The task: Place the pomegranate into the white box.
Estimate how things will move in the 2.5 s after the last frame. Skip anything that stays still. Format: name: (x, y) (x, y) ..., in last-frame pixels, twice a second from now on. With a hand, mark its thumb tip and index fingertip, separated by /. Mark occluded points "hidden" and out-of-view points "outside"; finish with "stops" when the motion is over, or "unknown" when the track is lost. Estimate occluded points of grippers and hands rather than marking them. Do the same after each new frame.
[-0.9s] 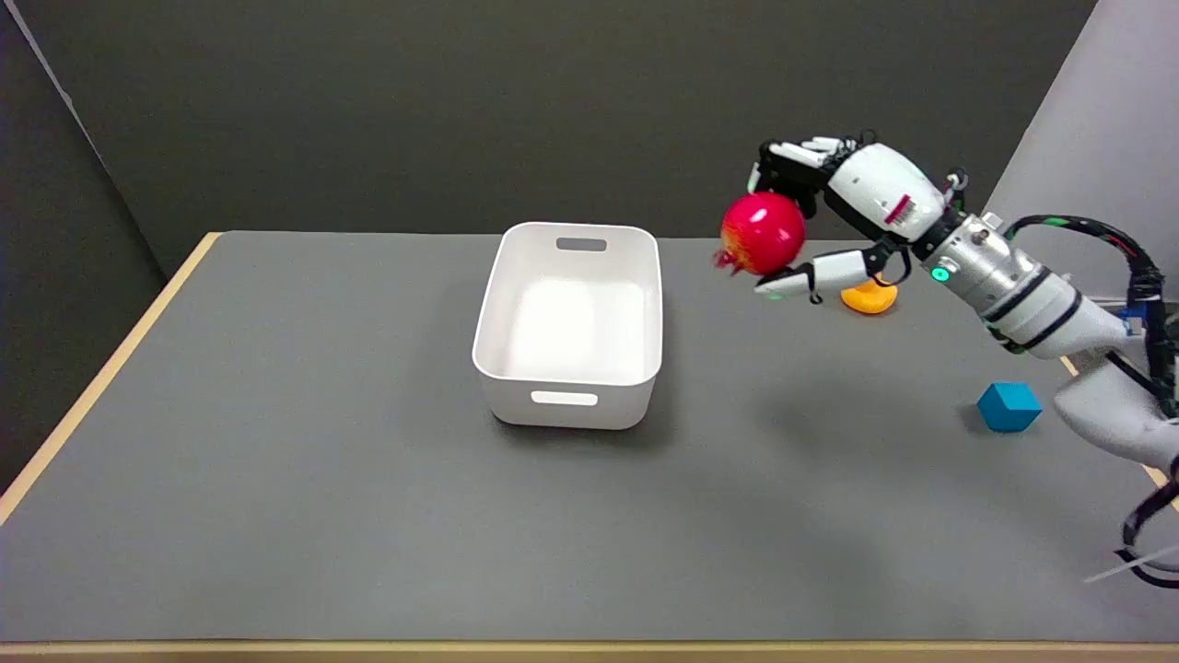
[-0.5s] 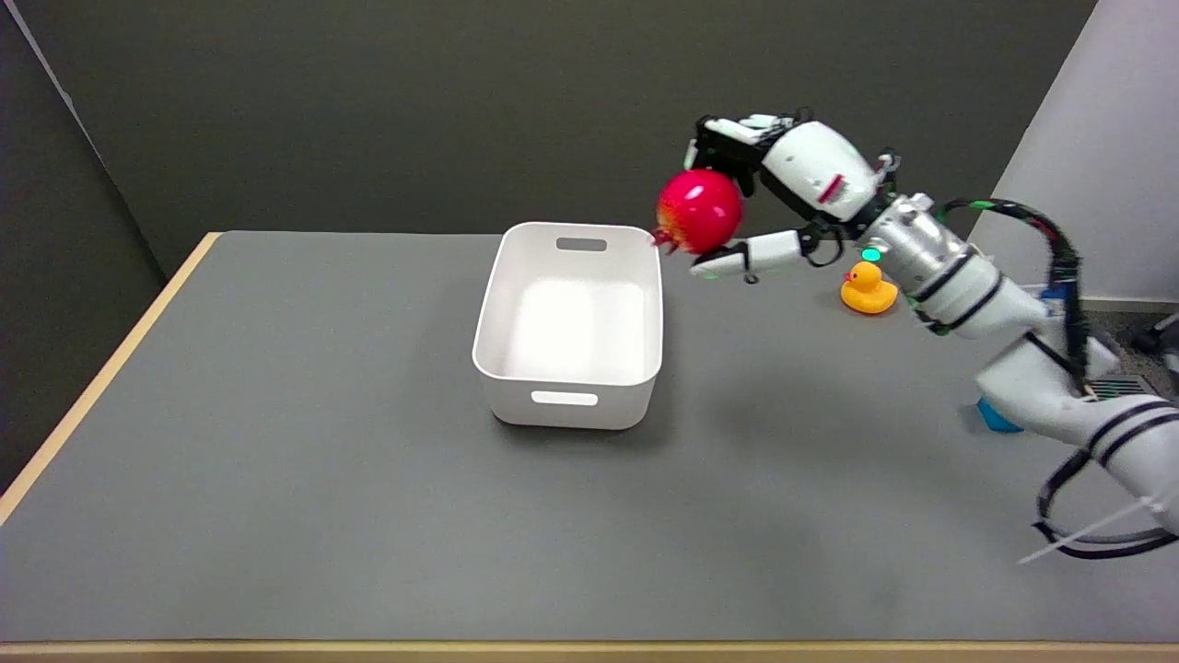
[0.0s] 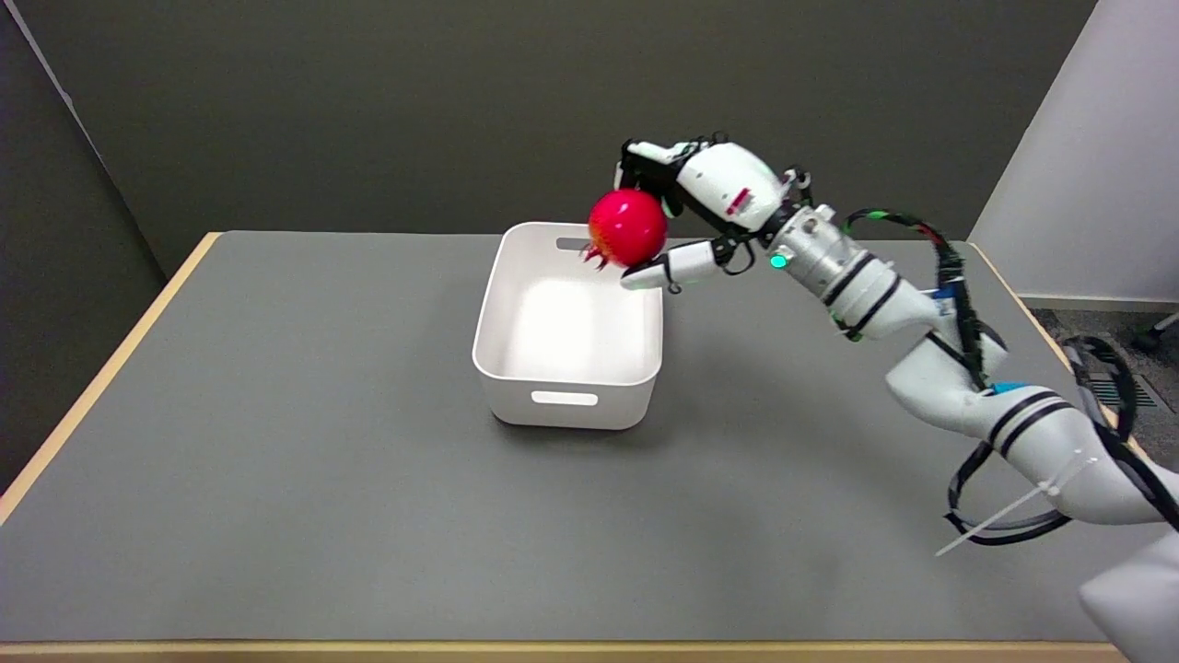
red pomegranate: (626, 227) (586, 263) (569, 287) (578, 306) (595, 318) (612, 324)
white five-fingered robot hand: (623, 282)/(617, 190) (586, 313)/(578, 230) (571, 333)/(560, 256) (546, 320)/(526, 217) (553, 283)/(530, 169) (577, 239)/(554, 127)

